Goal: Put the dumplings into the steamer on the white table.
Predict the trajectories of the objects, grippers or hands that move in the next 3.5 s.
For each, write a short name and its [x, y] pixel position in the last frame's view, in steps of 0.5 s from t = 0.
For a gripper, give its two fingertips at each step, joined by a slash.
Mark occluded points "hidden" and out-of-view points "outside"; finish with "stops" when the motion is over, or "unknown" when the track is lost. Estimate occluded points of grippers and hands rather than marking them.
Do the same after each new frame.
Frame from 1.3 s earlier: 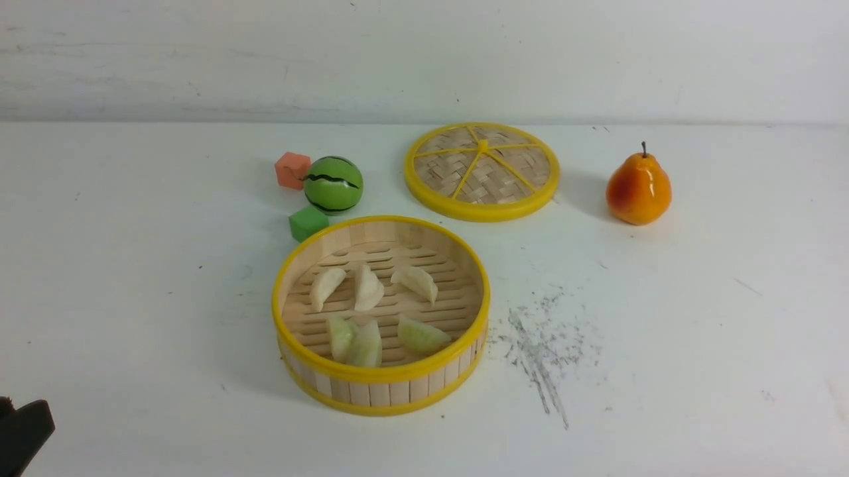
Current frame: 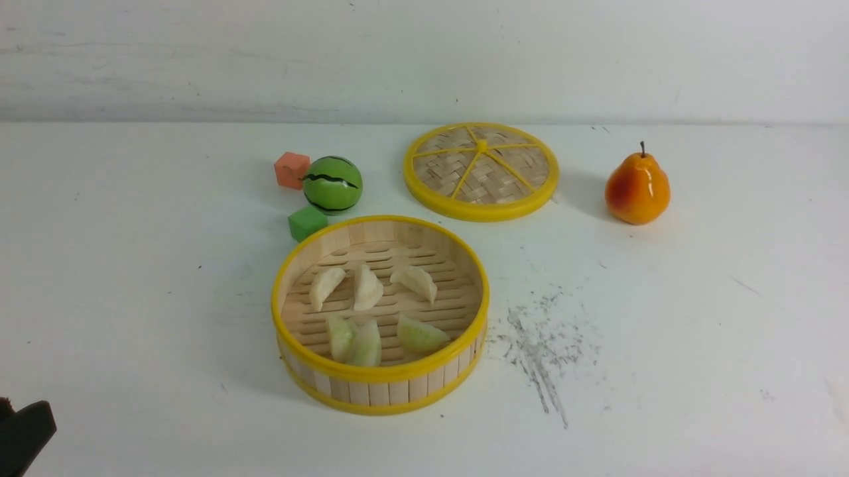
robot's left gripper: [5, 414]/[43, 418] [2, 453]/[31, 455] outside stops

